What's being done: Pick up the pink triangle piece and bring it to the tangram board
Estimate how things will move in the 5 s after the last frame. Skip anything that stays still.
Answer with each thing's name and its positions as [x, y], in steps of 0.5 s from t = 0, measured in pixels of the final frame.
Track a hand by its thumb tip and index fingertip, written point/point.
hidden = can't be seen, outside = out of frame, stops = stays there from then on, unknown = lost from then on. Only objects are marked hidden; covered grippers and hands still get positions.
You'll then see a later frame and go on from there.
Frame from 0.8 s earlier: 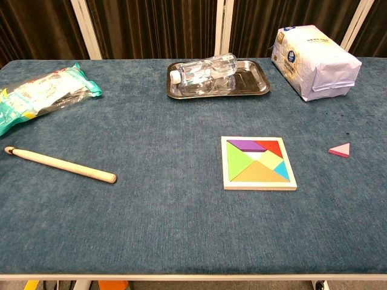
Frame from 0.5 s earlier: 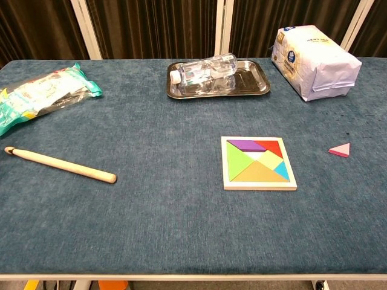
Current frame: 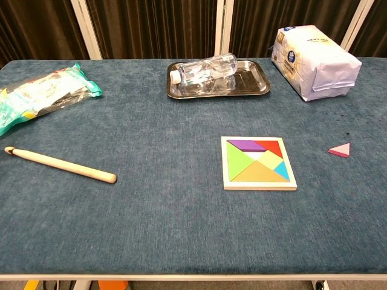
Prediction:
pink triangle piece: [341, 150] [341, 150] [341, 150] [341, 150] [341, 150] [341, 150] [341, 151] [343, 153] [344, 152] [332, 148] [306, 140]
right robot hand: outside outside [371, 146]/[331, 98] [351, 157]/[314, 112] [351, 160]/[322, 128] [350, 161]/[328, 139] [350, 160]/[335, 146] [351, 159]/[341, 149] [350, 157]/[342, 148] [339, 154]/[331, 144] [313, 145]/[305, 134]

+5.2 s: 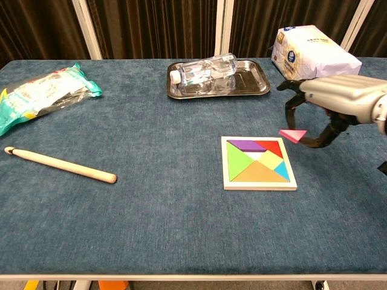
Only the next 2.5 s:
pink triangle piece: [293, 135] [267, 145] [258, 150] stops
right robot hand: [301, 140]/[292, 130] [272, 150]/[265, 140] [264, 156]/[258, 145] [263, 155]/[257, 144] stops

